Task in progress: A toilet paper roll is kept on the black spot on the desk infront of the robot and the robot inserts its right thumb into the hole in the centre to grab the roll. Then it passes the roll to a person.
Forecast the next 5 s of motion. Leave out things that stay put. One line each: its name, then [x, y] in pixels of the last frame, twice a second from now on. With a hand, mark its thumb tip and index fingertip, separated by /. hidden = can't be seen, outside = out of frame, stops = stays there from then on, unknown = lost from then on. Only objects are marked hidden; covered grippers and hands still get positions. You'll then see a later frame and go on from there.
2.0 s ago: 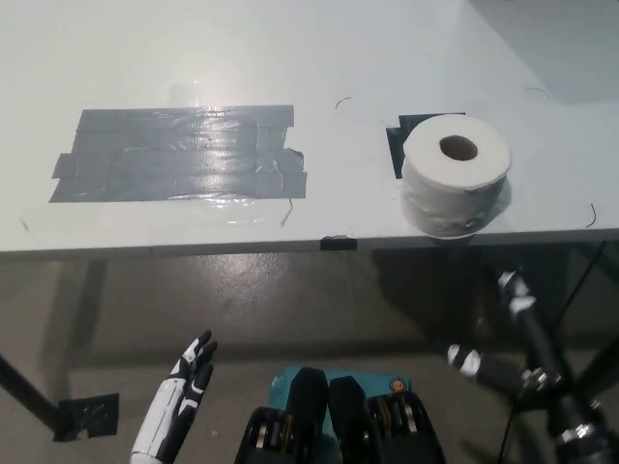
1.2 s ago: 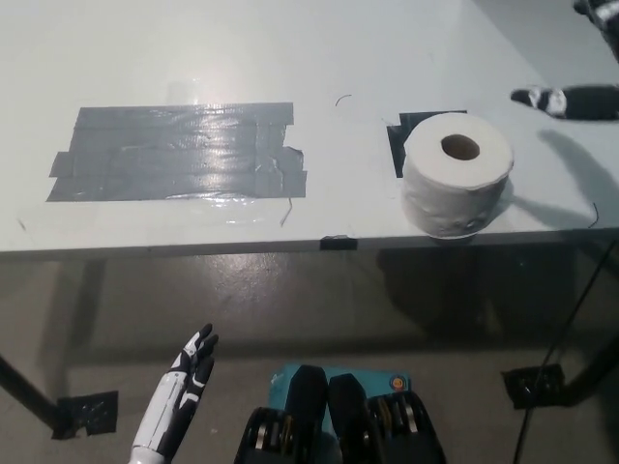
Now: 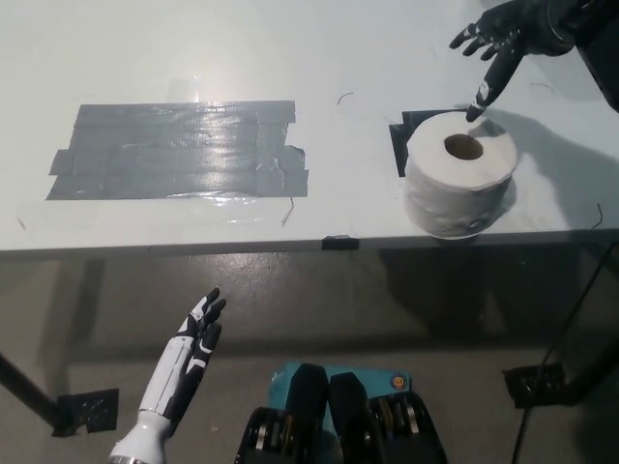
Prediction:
white toilet paper roll: [458, 175] [458, 175] [458, 175] [458, 175] [458, 175] [456, 180] [453, 182] [452, 161] [466, 142] [495, 120] [502, 87]
left robot hand: [217, 325]/[217, 289] [220, 319]/[221, 283] [222, 318]/[223, 283] [224, 317]/[225, 282] [224, 311]/[225, 277] [225, 308]/[227, 272] [225, 304]/[227, 269] [227, 299]/[228, 263] [228, 297]/[230, 262] [230, 292]/[231, 258] [233, 277]/[234, 243]
right robot hand: [469, 120]/[451, 46] [474, 129]/[456, 56] [462, 138]/[444, 65] [454, 149]/[432, 78] [466, 154]/[441, 89] [459, 165]/[428, 113] [455, 168]/[425, 124] [466, 142]/[460, 108] [486, 146]/[491, 114] [504, 140]/[518, 114] [509, 110]/[522, 89]

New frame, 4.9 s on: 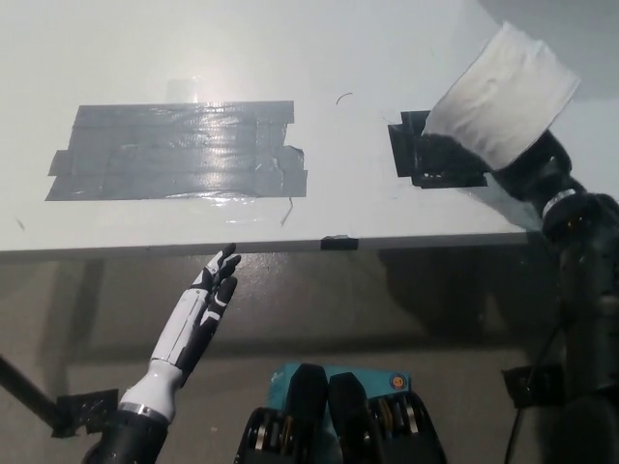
white toilet paper roll: [502, 96] [504, 54] [472, 37] [446, 41] [439, 41] [403, 71] [382, 85] [357, 66] [345, 32] hidden hidden
left robot hand: [232, 278]/[233, 245] [235, 272]/[237, 237] [239, 270]/[240, 234] [240, 270]/[241, 234] [242, 272]/[243, 237] [244, 272]/[244, 236] [251, 273]/[245, 235] [263, 270]/[249, 230] [267, 273]/[250, 231] [270, 275]/[251, 233] [255, 276]/[250, 241]
right robot hand: [510, 118]/[522, 97] [509, 77]/[521, 59] [478, 60]/[489, 42] [453, 63]/[464, 44] [446, 62]/[458, 44] [418, 82]/[436, 59] [399, 90]/[423, 59] [367, 70]/[399, 23] [365, 31]/[411, 0] outside outside
human hand: outside outside outside outside [300, 73]/[318, 155] [297, 67]/[319, 157] [309, 66]/[327, 153] [299, 69]/[317, 133] [288, 28]/[307, 93] outside outside

